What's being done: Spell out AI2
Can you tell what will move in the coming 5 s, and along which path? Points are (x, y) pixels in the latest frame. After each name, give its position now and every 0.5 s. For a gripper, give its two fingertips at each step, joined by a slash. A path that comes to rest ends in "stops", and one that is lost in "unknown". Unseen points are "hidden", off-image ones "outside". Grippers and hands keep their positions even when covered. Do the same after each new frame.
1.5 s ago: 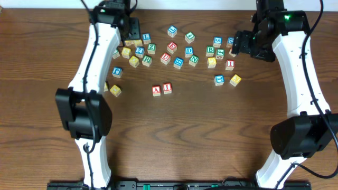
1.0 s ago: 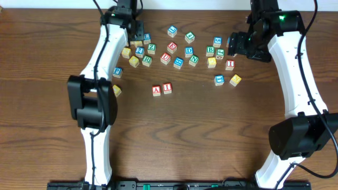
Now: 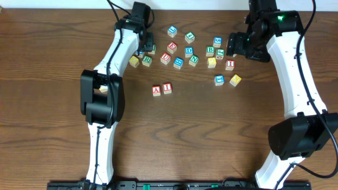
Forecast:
robot's left gripper: (136, 45)/(146, 46) (134, 49)/(145, 50) (136, 50)/(144, 51) (137, 49)/(143, 49) (142, 35)/(149, 36) (165, 68)/(173, 68) (181, 85)/(188, 85) (180, 84)/(187, 84) (177, 85)/(184, 85) (176, 87)/(186, 86) (177, 74)/(187, 74)
robot's right gripper: (229, 52)/(253, 57) (229, 53)/(253, 57) (228, 53)/(252, 58) (228, 53)/(252, 58) (228, 51)/(253, 55) (246, 46)/(270, 54) (248, 49)/(272, 56) (248, 52)/(273, 60) stops

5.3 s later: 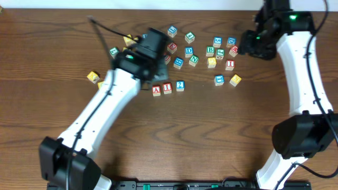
red letter A block: (156, 91) (156, 91) (156, 91) (157, 91) (158, 90) (161, 90) (165, 89) stops
red letter I block: (167, 88) (167, 88) (167, 88) (167, 88) (167, 88) (170, 88) (174, 88) stops
robot's left gripper: (150, 71)/(157, 70) (130, 85)/(131, 85) (139, 90)/(140, 90) (148, 91)/(149, 91) (153, 89)/(153, 89) (157, 88)/(158, 88) (161, 87)/(162, 87) (159, 86)/(160, 86) stops
robot's right gripper: (238, 51)/(252, 54) (209, 67)/(209, 67) (198, 74)/(198, 74) (195, 78)/(195, 78) (189, 83)/(189, 83) (188, 84)/(188, 84) (188, 84)/(188, 84) (193, 76)/(193, 76) (182, 78)/(182, 78) (180, 77)/(180, 77) (178, 79)/(178, 79)

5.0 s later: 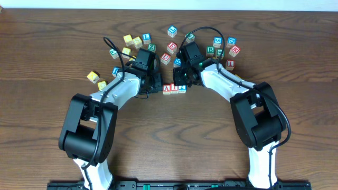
robot's left gripper: (156, 86)/(157, 86) (156, 86)/(157, 86) (156, 86)/(157, 86) (156, 86)/(157, 86) (156, 86)/(157, 86) (156, 85)/(157, 85) (156, 85)/(157, 85) (156, 85)/(157, 85) (156, 85)/(157, 85) (147, 80)/(147, 80) (104, 49)/(110, 47)
robot's right gripper: (178, 79)/(178, 79) (176, 75)/(176, 75) (173, 79)/(173, 79) (172, 80)/(172, 80) (172, 80)/(172, 80) (182, 77)/(182, 77) (183, 78)/(183, 78) (182, 79)/(182, 79) (182, 80)/(182, 80) (193, 67)/(193, 67) (236, 53)/(244, 55)

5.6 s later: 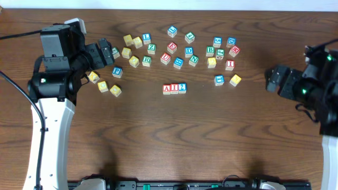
robot's left gripper: (82, 51)/(109, 45) (82, 52)/(109, 46) (82, 52)/(109, 46) (82, 53)/(109, 46) (82, 53)/(109, 46) (82, 53)/(109, 46) (82, 53)/(109, 46) (82, 54)/(109, 48) (59, 79)/(90, 69) (66, 105)/(93, 95) (72, 112)/(99, 103)
robot's right gripper: (267, 73)/(297, 82) (270, 76)/(301, 86) (267, 74)/(300, 78) (253, 98)/(283, 99) (244, 108)/(272, 108) stops

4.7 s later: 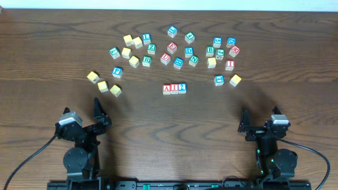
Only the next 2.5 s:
robot's left gripper: (68, 108)/(95, 99) (73, 113)/(100, 105) stops

